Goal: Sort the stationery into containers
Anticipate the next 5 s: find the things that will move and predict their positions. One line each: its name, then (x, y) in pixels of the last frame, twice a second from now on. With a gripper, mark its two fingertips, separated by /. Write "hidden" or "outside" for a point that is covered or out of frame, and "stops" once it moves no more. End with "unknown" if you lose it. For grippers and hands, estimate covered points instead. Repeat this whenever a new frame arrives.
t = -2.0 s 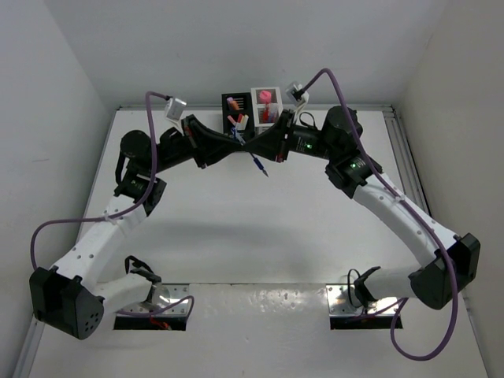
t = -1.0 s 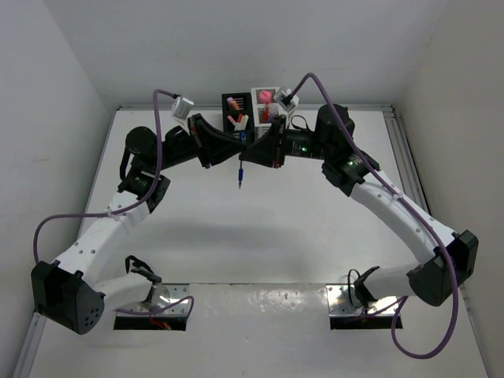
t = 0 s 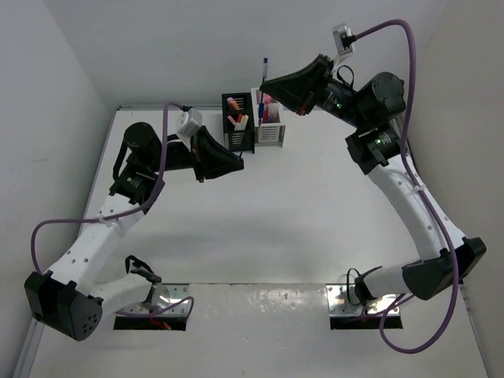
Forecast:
blue ballpoint pen: (262, 92) (252, 100) (249, 104) (245, 106) (243, 110) (242, 115) (244, 115) (245, 117) (246, 118) (247, 122) (249, 121)
clear blue pen cap: (240, 157) (244, 152) (246, 148) (246, 148) (244, 147) (242, 147) (241, 142) hidden hidden (243, 145) (243, 145)
robot's left gripper: (244, 162)/(244, 165) (249, 153)/(249, 156) (250, 152)/(250, 154) (250, 151)/(250, 154) (250, 150)/(250, 153) (247, 147)/(247, 149) (247, 142)/(247, 145) (246, 139)/(247, 143) (248, 141)/(248, 144) (249, 146)/(249, 149) (250, 148)/(250, 150)
robot's right gripper: (262, 83)/(263, 82) (252, 90)/(252, 90) (248, 94)/(249, 93) (244, 95)/(244, 94) (240, 102)/(240, 102) (239, 108)/(240, 108) (241, 108)/(242, 107) (236, 128)/(238, 121) (235, 128)/(239, 116) (240, 103)/(244, 89) (242, 97)/(242, 96)

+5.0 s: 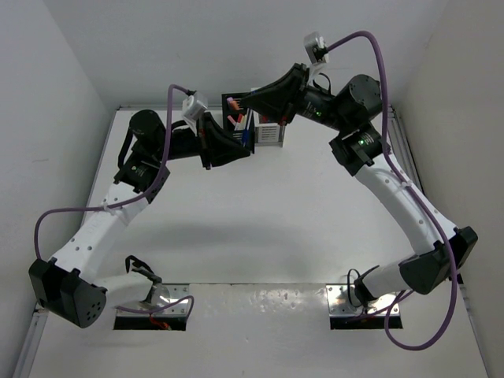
blue ballpoint pen: (249, 121) (251, 122) (251, 123) (251, 124) (252, 126) (252, 128) (250, 130) (247, 134) (242, 153) (244, 152) (253, 147)
clear blue pen cap: (243, 145) (245, 147) (246, 148) (246, 148) (246, 151) (247, 152) (245, 154) (244, 159) (243, 174) (247, 174) (254, 169)
robot's left gripper: (250, 148)/(250, 150) (251, 149)/(251, 151) (252, 149)/(252, 152) (252, 151)/(252, 154) (252, 153)/(252, 155) (252, 154)/(252, 156) (251, 156)/(251, 158) (251, 156)/(251, 159) (246, 140)/(249, 148) (245, 135)/(249, 150) (239, 137)/(246, 157)
robot's right gripper: (242, 97)/(242, 96) (242, 101)/(243, 100) (243, 103)/(243, 102) (241, 105)/(242, 104) (243, 107)/(243, 106) (244, 109)/(244, 108) (238, 112)/(238, 111) (237, 113)/(238, 112) (231, 130)/(231, 129) (232, 126)/(232, 125) (242, 119)/(242, 119)

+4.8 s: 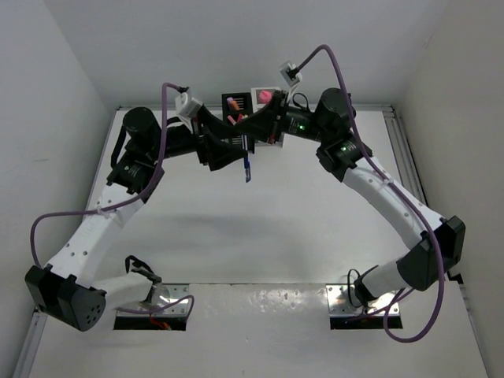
blue ballpoint pen: (245, 153) (265, 138) (265, 162) (259, 180) (254, 185) (253, 182) hidden (263, 101) (264, 109) (264, 115) (264, 117)
clear blue pen cap: (248, 176) (263, 159) (264, 179) (260, 196) (257, 201) (257, 198) hidden (260, 87) hidden (262, 112) (262, 112)
robot's left gripper: (240, 131)/(247, 150) (234, 149)/(240, 174) (230, 166)/(231, 191) (250, 196)/(243, 208) (262, 203)/(257, 209) (265, 202)/(264, 204) (257, 71)/(259, 74) (261, 81)/(263, 83) (262, 83)/(264, 84) (254, 90)/(271, 103) (162, 94)/(188, 100)
robot's right gripper: (235, 125)/(235, 124) (263, 102)/(263, 102) (258, 134)/(258, 135) (251, 153)/(251, 154) (241, 164)/(241, 165) (243, 150)/(250, 163) (330, 102)/(338, 115) (329, 113)/(338, 125) (325, 116)/(334, 129) (320, 126)/(332, 136) (329, 149)/(351, 150)

